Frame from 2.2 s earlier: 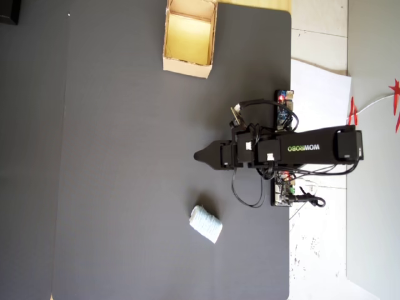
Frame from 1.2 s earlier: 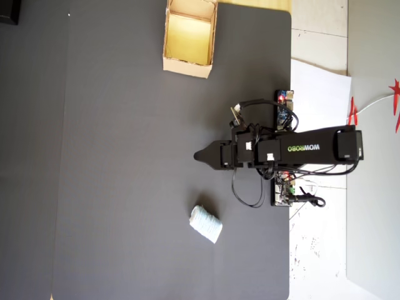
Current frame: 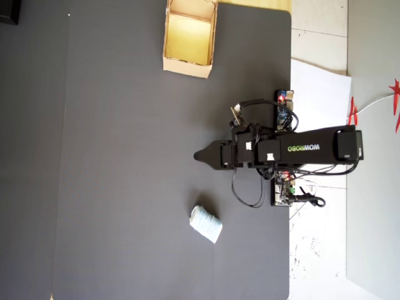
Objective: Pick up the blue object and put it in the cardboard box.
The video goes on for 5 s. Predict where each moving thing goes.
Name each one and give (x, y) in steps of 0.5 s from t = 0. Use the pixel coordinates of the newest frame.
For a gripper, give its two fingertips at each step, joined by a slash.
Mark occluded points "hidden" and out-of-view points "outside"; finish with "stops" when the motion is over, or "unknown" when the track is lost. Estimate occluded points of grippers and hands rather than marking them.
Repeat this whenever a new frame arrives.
light blue thread spool: (206, 224) (206, 224) (206, 224) (206, 224) (206, 224) (206, 224) (206, 224) (206, 224) (202, 215) (197, 199) (192, 184)
black robot gripper: (194, 156)/(197, 156) (194, 156)/(197, 156) (194, 156)/(197, 156) (194, 156)/(197, 156) (194, 159)/(197, 159) (196, 175)/(201, 173) (202, 199)/(212, 191) (205, 217)/(218, 203) (201, 217)/(216, 203) (193, 205)/(208, 193) (184, 193)/(201, 184)

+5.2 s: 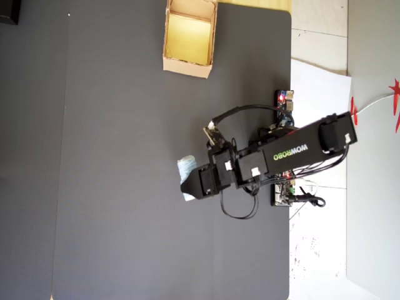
light blue thread spool: (189, 178) (187, 145) (193, 94) (195, 44) (184, 24) (181, 37) stops
black robot gripper: (181, 188)/(198, 181) (177, 151)/(194, 150) (183, 92)/(194, 104) (187, 34)/(194, 57) (189, 13)/(194, 43) (184, 39)/(189, 64) (183, 100)/(191, 114) (189, 126)/(194, 129) (195, 130)/(197, 132) stops

